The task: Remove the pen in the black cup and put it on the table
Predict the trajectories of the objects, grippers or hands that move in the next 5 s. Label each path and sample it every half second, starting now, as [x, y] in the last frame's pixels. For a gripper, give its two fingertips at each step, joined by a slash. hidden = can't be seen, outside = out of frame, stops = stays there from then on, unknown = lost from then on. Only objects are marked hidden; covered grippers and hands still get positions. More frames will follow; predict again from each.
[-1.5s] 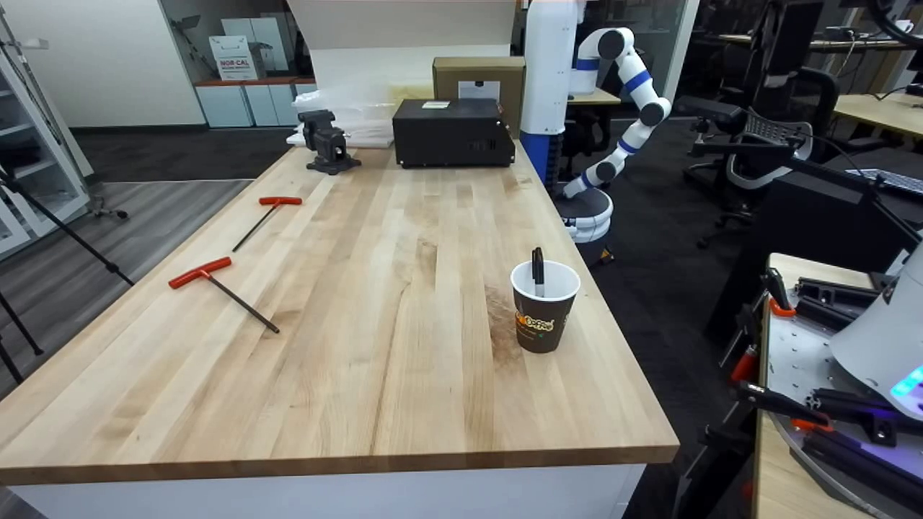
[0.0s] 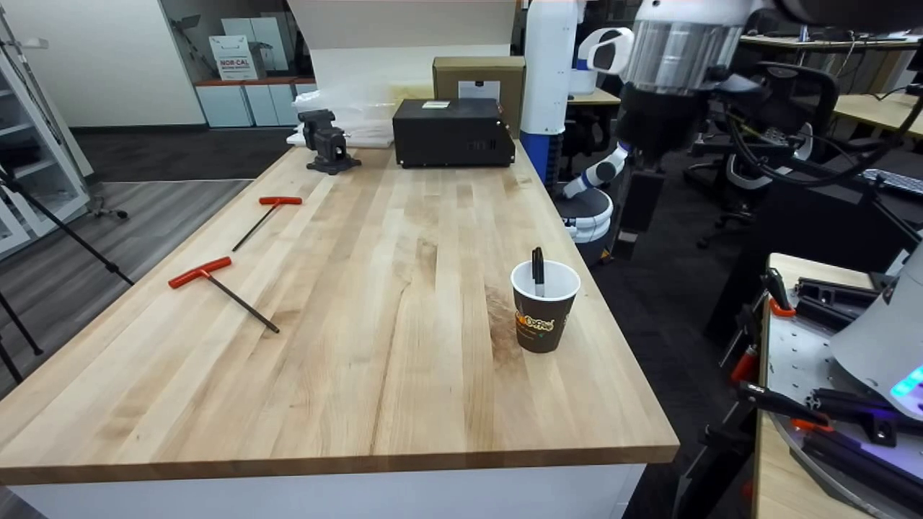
black robot gripper: [622, 257]/[619, 223] [592, 265]/[592, 232] [562, 273]/[566, 240] [542, 278]/[548, 245] [538, 279]/[544, 246] [529, 281]/[537, 249] [520, 276]/[529, 245] [521, 269]/[530, 237] [527, 264]/[534, 233] stops

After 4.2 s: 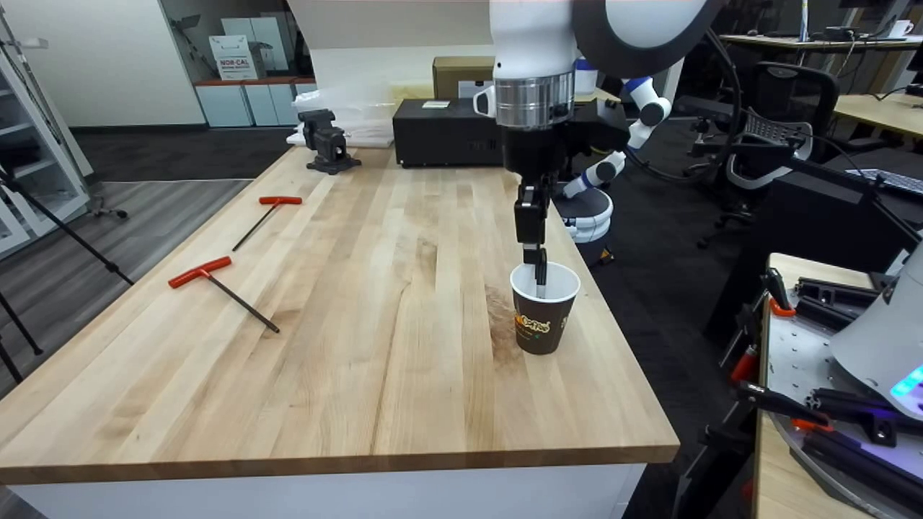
black and gray pen: [541, 291] [542, 291] [542, 291] [542, 291] [544, 290] [543, 285] [542, 281] [536, 261] [514, 218] [491, 177] [494, 196]
black robot gripper: [531, 262]/[537, 232] [533, 260]/[538, 231] [532, 261]/[537, 232] [543, 264]/[543, 244] [547, 261]/[547, 255] [541, 253]/[541, 248] [538, 248]/[538, 242] [531, 224]/[531, 218] [509, 183]/[511, 178] [489, 147]/[492, 144] [494, 158]/[499, 153]

